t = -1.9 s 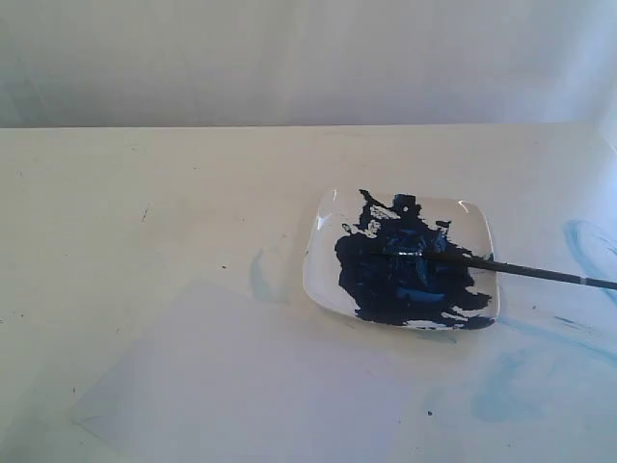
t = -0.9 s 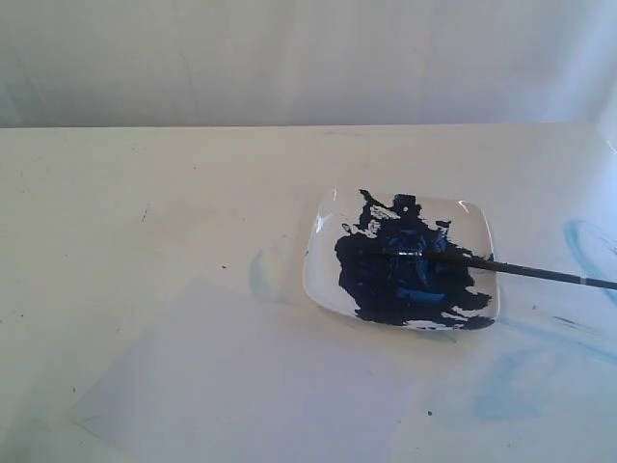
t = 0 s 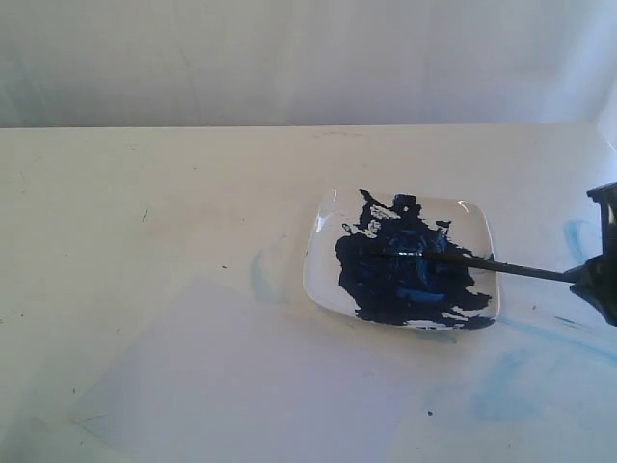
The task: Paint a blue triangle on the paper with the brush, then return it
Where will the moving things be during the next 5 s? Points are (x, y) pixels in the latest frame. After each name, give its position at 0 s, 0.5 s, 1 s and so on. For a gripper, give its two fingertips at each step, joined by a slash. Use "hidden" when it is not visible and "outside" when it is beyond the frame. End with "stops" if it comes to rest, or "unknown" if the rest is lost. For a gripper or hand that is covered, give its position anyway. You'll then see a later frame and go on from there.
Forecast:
black paintbrush: (503, 268) (503, 268) (503, 268) (503, 268) (503, 268) (503, 268) (503, 266) (503, 267) (521, 177) (491, 95) (445, 141)
robot's right gripper: (577, 275)/(580, 283) (596, 227)/(601, 284) (573, 253)/(574, 298) (559, 252)/(561, 294) (556, 253)/(558, 293) (554, 259)/(555, 299) (554, 263)/(554, 288) (553, 271)/(553, 281) (598, 147)/(599, 158) (536, 15)/(546, 20) (449, 87)/(458, 89)

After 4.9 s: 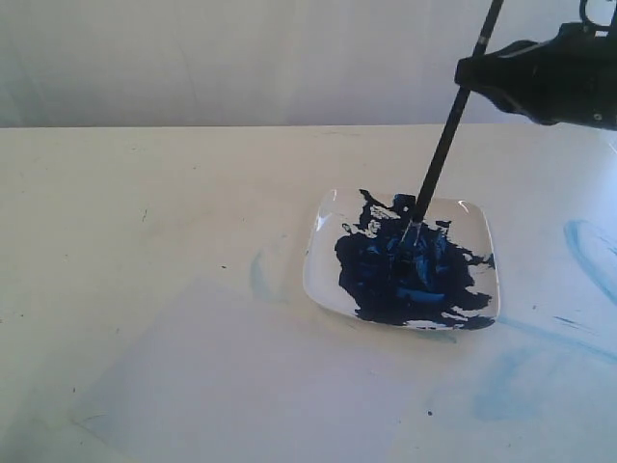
black paintbrush: (448, 133) (434, 174) (442, 150) (429, 126) (404, 148) (399, 164) (398, 170) (405, 165) (420, 127) (474, 60) (536, 36)
robot's right gripper: (457, 73)/(466, 74) (432, 129)/(440, 129) (441, 107)/(450, 107) (427, 89)/(436, 87) (401, 101)/(409, 99) (389, 127)/(396, 125) (390, 113)/(398, 111) (400, 124)/(408, 122) (411, 94)/(419, 92) outside outside

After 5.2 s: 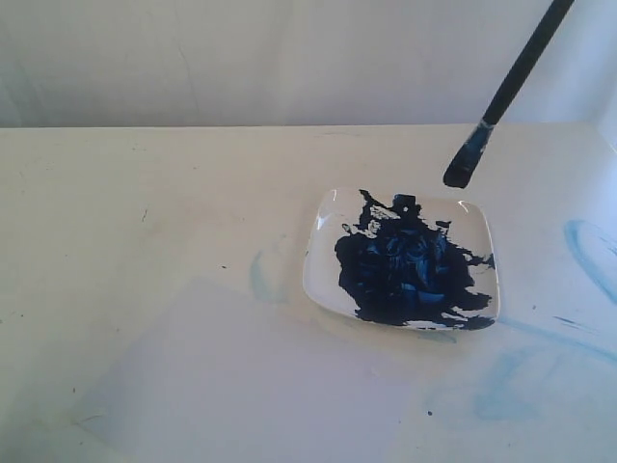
black paintbrush: (550, 24) (537, 27) (533, 28) (526, 30) (505, 40) (501, 58) (446, 65) (348, 87) (253, 123) (223, 140) (201, 154)
robot's left gripper: outside outside outside outside (65, 322)/(67, 324) (79, 345)/(82, 346) (86, 337)/(89, 338) (89, 331)/(92, 333) (90, 340)/(93, 341) (100, 351)/(103, 352) (99, 348)/(102, 349)
robot's right gripper: outside outside outside outside outside outside outside outside (231, 39)/(245, 37) (196, 88)/(210, 85) (179, 105)/(192, 101)

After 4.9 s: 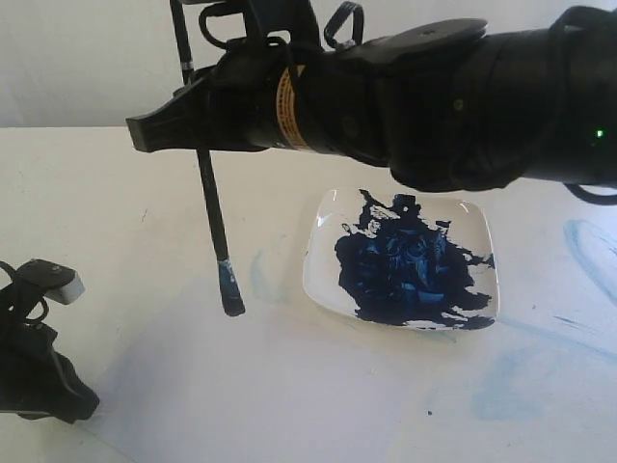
black paintbrush: (203, 154) (192, 154) (134, 141) (188, 143) (213, 162) (200, 209) (199, 229) (213, 225) (235, 217) (257, 209) (249, 150)
robot's right gripper: (179, 104)/(192, 100) (164, 114)/(177, 108) (97, 79)/(112, 73) (186, 65)/(199, 60) (210, 120)/(222, 116) (188, 167)/(198, 163) (189, 182)/(199, 178) (194, 187)/(204, 182) (210, 187)/(220, 182) (244, 174)/(254, 169) (241, 130)/(251, 125)

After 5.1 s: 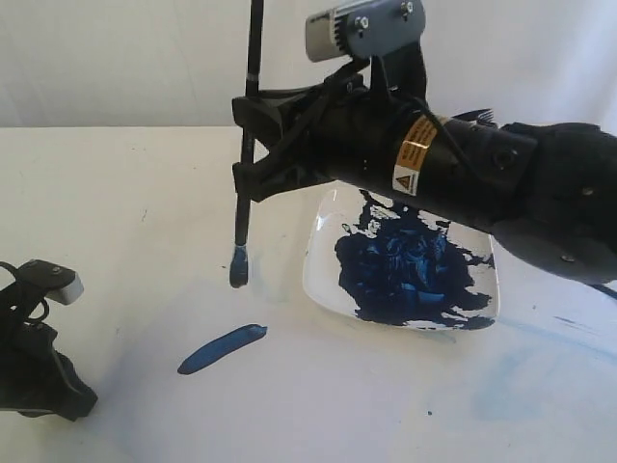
black paintbrush: (248, 138) (177, 198) (173, 232) (173, 224) (178, 234) (183, 239) (191, 240) (200, 238) (202, 240) (209, 241) (216, 242)
robot's right gripper: (237, 112)/(248, 107) (150, 175)/(161, 166) (154, 199)/(164, 191) (157, 192)/(166, 184) (163, 199)/(173, 192) (167, 206)/(177, 199) (178, 206)/(187, 199) (184, 203)/(194, 196) (183, 213)/(193, 206) (191, 209)/(201, 202) (200, 212)/(210, 205)

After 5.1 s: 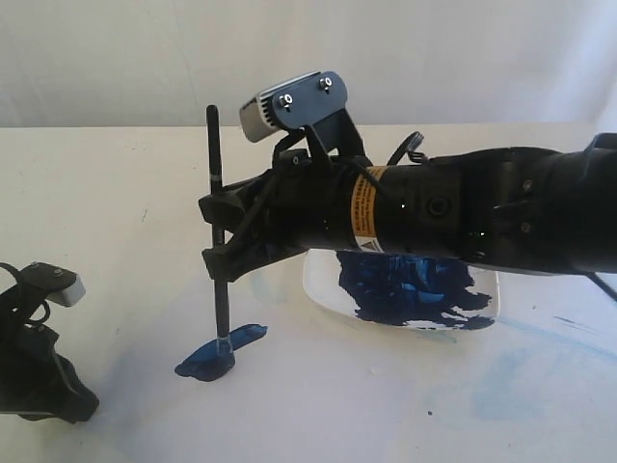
black paintbrush: (218, 242) (226, 248) (229, 247) (242, 242) (261, 226) (271, 215) (272, 201) (274, 202) (280, 199) (300, 199) (272, 203)
robot's right gripper: (205, 209)/(215, 203) (209, 219)/(219, 212) (214, 220)/(224, 214) (234, 209)/(244, 202) (242, 201)/(253, 194) (255, 186)/(265, 179) (256, 174)/(267, 168) (239, 178)/(250, 172) (245, 166)/(257, 162) (299, 161)/(311, 159) (261, 155)/(272, 152)

